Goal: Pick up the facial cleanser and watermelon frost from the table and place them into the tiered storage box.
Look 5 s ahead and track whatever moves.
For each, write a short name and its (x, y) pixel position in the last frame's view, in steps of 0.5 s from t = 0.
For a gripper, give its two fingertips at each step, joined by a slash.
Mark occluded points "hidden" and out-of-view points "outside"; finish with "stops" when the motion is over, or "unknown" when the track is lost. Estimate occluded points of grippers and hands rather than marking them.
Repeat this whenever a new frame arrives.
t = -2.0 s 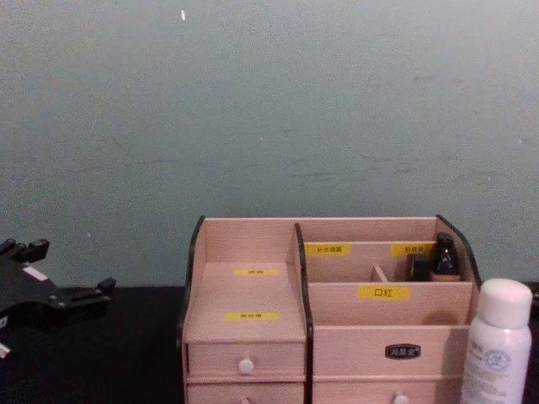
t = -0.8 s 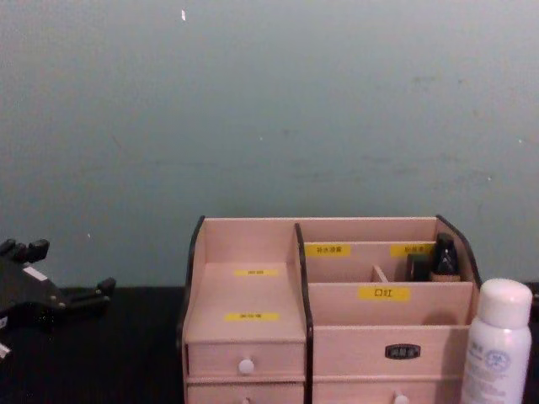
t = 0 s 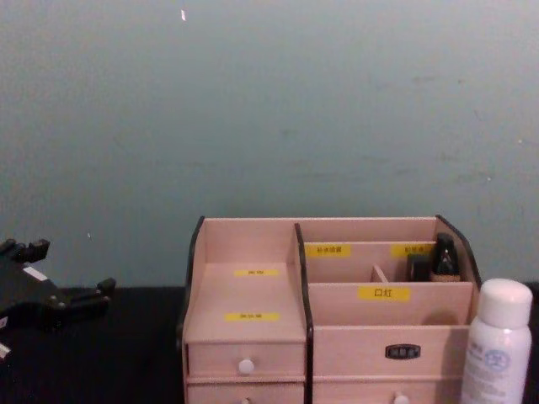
white spray bottle: (497, 348) (497, 348) (497, 348) (497, 348) (497, 348) (497, 348) (497, 348) (496, 348) (495, 348) (483, 294) (469, 225)
robot's right gripper: (537, 291)/outside outside outside (537, 387)/outside (478, 375)/outside (460, 371)/(527, 343) (460, 371)/(525, 344) (472, 365)/(512, 349) (472, 364)/(512, 348) (474, 347)/(514, 331) (470, 238)/(509, 225)

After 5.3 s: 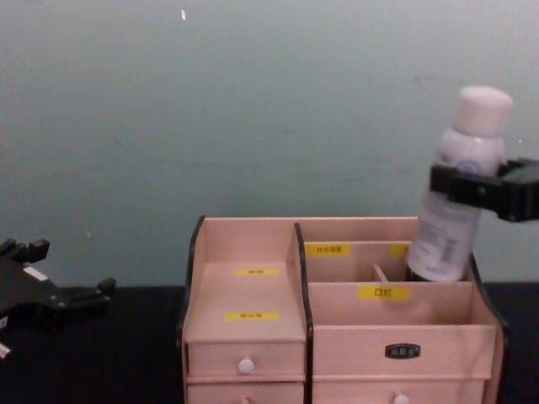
white spray bottle: (461, 184) (421, 188) (381, 192) (362, 202) (356, 216) (354, 230) (352, 243) (351, 251) stops
robot's right gripper: (443, 181)/(481, 170) (378, 170)/(413, 162) (352, 184)/(385, 177) (344, 191)/(376, 183) (338, 208)/(369, 200) (333, 234)/(364, 224) (333, 248)/(364, 237) (330, 249)/(367, 236) (323, 251)/(375, 233) (335, 229)/(388, 211) (389, 252)/(441, 224)

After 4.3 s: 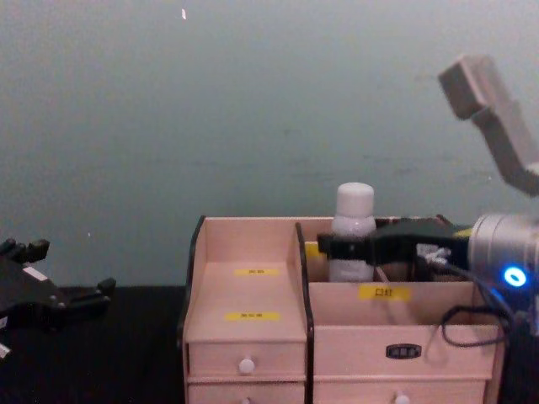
robot's right gripper: (324, 247)/(376, 229) (360, 228)/(413, 206) (438, 319)/(486, 278) outside/(524, 395) outside outside outside outside outside outside outside/(516, 390)

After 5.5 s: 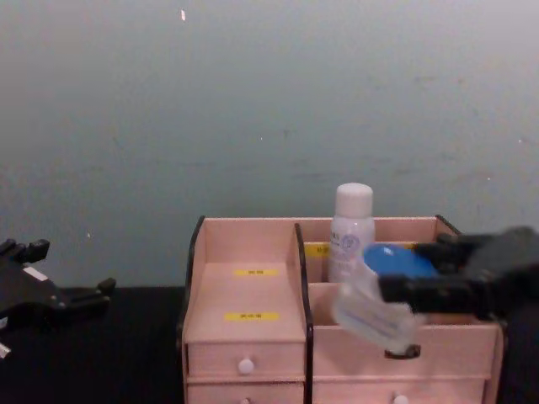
frosted cream jar with blue lid: (387, 298) (302, 237) (270, 249) (244, 259) (244, 266) stops
robot's right gripper: (388, 288)/(419, 256) (299, 226)/(331, 202) (242, 224)/(274, 202) (236, 250)/(267, 228) (235, 253)/(266, 230) (230, 257)/(274, 225) (226, 199)/(273, 171) (352, 88)/(413, 67) (508, 192)/outside (518, 286)/outside (525, 322)/outside

